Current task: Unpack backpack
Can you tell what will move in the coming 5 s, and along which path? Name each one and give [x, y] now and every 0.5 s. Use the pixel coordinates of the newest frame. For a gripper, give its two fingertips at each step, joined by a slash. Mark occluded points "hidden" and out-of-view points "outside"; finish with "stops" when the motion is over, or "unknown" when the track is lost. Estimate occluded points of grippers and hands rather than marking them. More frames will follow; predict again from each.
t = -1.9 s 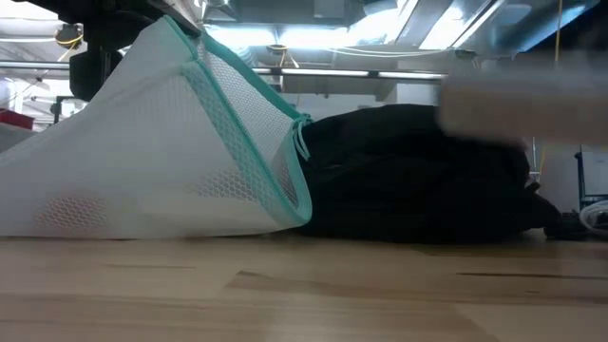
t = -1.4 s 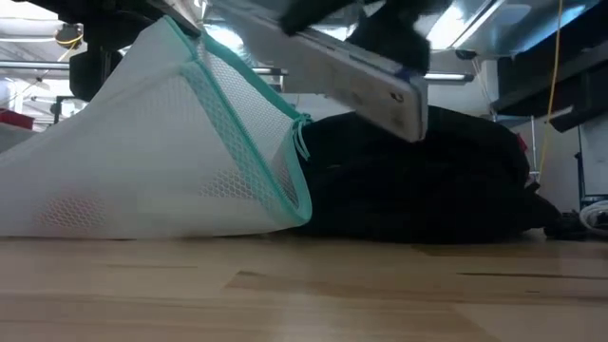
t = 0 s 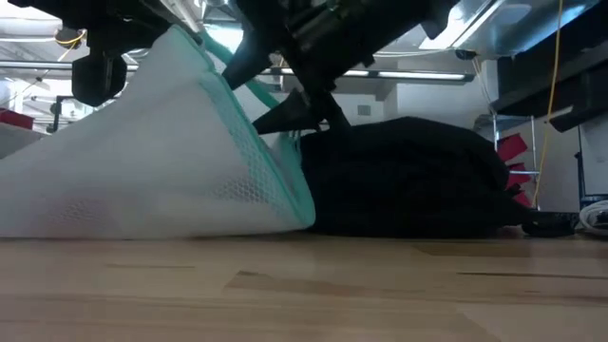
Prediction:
translucent flat plastic case: [217, 138] [198, 152] [196, 162] [195, 167] [196, 181] [199, 193] [201, 198] stops
robot's right gripper: [213, 87]/[244, 120] [189, 67]/[217, 107] [195, 89]/[225, 125] [204, 99]/[236, 130] [188, 86]/[235, 132] [177, 75]/[217, 116] [217, 104]/[229, 113] [436, 25]/[434, 35] outside outside outside

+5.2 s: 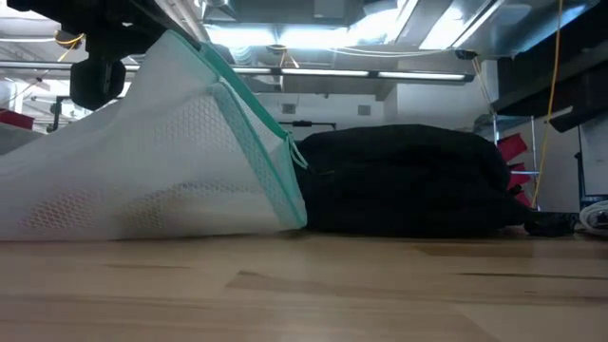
white mesh zipper pouch with teal trim: [154, 155] [154, 155] [154, 155] [154, 155] [154, 155] [154, 155] [154, 155] [154, 155] [135, 157] [126, 156] [132, 156]
translucent flat plastic case: [202, 201] [202, 201] [202, 201] [202, 201] [202, 201] [202, 201] [202, 201] [202, 201] [177, 203] [172, 203] [199, 205]
dark floral patterned tape roll: hidden hidden hidden hidden hidden hidden [267, 46] [250, 81] [195, 128] [161, 152] [194, 188]
robot's right gripper: outside outside outside outside outside outside outside/[344, 48] [227, 47]/[258, 80] [154, 95]/[192, 130] [102, 82]/[165, 122] [128, 20]/[189, 65]

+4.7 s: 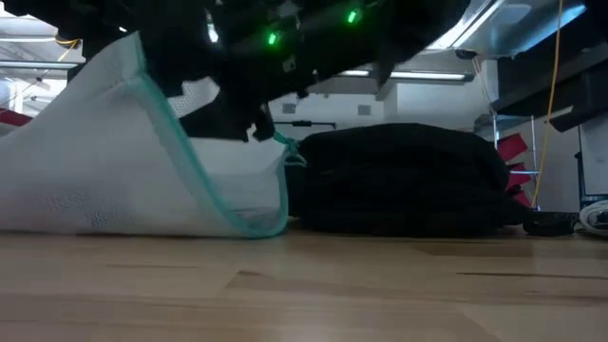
white mesh zipper pouch with teal trim: [128, 155] [135, 157] [135, 157] [136, 159] [138, 161] [138, 162] [136, 162] [129, 160] [129, 161] stops
translucent flat plastic case: [181, 203] [211, 206] [217, 209] [219, 210] [225, 213] [219, 211] [191, 203] [147, 189] [147, 176] [157, 183] [162, 194]
dark floral patterned tape roll: [157, 157] [219, 208] [230, 208] [236, 208] [238, 208] [238, 208] [237, 208] [234, 209] stops
robot's left gripper: [196, 58]/[196, 58] [191, 63]/[191, 62] [187, 70]/[187, 70] [184, 80]/[188, 62] [197, 13]/outside [163, 64]/outside [75, 155]/[94, 127] [68, 173]/[85, 148] [70, 172]/[86, 147] [71, 171]/[87, 145] [79, 166]/[93, 138]
robot's right gripper: [99, 79]/[164, 117] [190, 45]/[236, 70] [290, 132]/[314, 128] [290, 132]/[314, 130] [332, 189]/[342, 165] [308, 241]/[317, 215] [281, 222]/[282, 221] [194, 150]/[194, 150] [180, 124]/[180, 124] [207, 140]/[207, 140] [205, 153]/[232, 147]

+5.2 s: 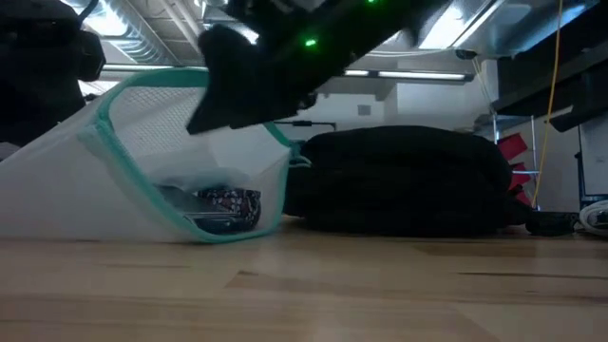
white mesh zipper pouch with teal trim: [135, 165] [135, 165] [135, 165] [133, 166] [132, 166] [141, 163] [150, 159] stops
translucent flat plastic case: [163, 198] [163, 199] [163, 199] [163, 199] [163, 199] [163, 185] [162, 171] [162, 160] stops
dark floral patterned tape roll: [228, 208] [228, 208] [228, 208] [226, 207] [223, 206] [223, 178] [223, 151] [222, 128] [219, 128] [215, 128] [211, 126]
robot's left gripper: [78, 166]/[93, 138] [88, 158]/[99, 126] [90, 155]/[98, 122] [90, 155]/[98, 121] [95, 152]/[104, 119] [150, 39]/outside outside outside outside/[131, 9] [258, 27]/[221, 63] [267, 13]/[180, 68]
robot's right gripper: [190, 118]/[229, 117] [302, 174]/[289, 132] [286, 208]/[250, 171] [266, 195]/[249, 175] [273, 175]/[273, 174] [267, 46]/[267, 46] [260, 39]/[260, 39] [260, 44]/[260, 44] [246, 56]/[246, 56] [238, 52]/[238, 52] [247, 61]/[247, 61]

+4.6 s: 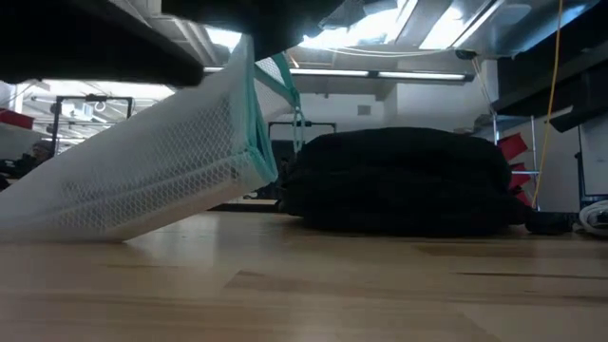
white mesh zipper pouch with teal trim: [154, 160] [152, 155] [132, 124] [169, 85] [217, 57] [222, 40] [235, 40] [239, 41] [242, 42] [233, 40] [228, 38]
translucent flat plastic case: [163, 159] [161, 156] [145, 120] [195, 52] [226, 24] [230, 14] [239, 19] [246, 35] [252, 43] [242, 33] [242, 38]
dark floral patterned tape roll: [214, 128] [211, 125] [191, 87] [214, 14] hidden hidden hidden hidden hidden hidden hidden
robot's left gripper: [255, 25]/[200, 68] [253, 22]/[145, 69] [222, 86]/[115, 166] [228, 12]/[167, 92] outside/[201, 56] outside/[214, 9] outside/[232, 5] outside [235, 48]/[227, 69] outside outside
robot's right gripper: [238, 52]/[238, 52] [252, 65]/[252, 65] [223, 6]/[223, 6] outside outside outside outside outside outside outside outside

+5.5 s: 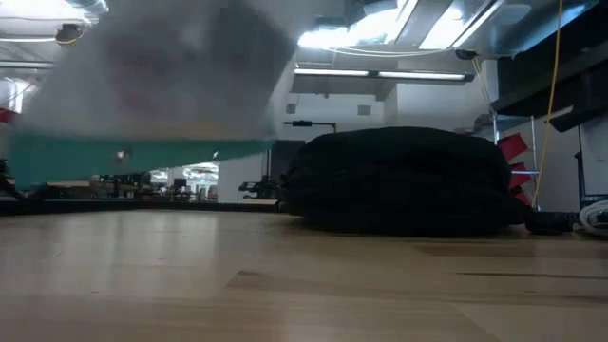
white mesh zipper pouch with teal trim: [171, 38] [157, 28] [161, 14] [166, 66] [176, 77] [176, 82] [176, 93] [176, 122] [210, 147] [243, 164] [261, 176]
translucent flat plastic case: [209, 62] [176, 57] [176, 43] [195, 109] [214, 120] [217, 124] [214, 133] [204, 157] [219, 163] [242, 182] [258, 217]
dark floral patterned tape roll: [249, 40] [249, 36] [242, 49] [261, 78] [271, 76] [273, 79] [265, 83] [236, 86] [228, 79] [241, 89] [259, 115]
black backpack: [398, 181] [398, 181] [398, 181] [406, 181] [427, 182] stops
robot's left gripper: outside outside outside outside outside outside outside outside [219, 27]/outside [228, 71]/[226, 58] [220, 130]/[219, 119]
robot's right gripper: outside outside outside outside outside outside outside outside outside outside [383, 24]/[383, 24]

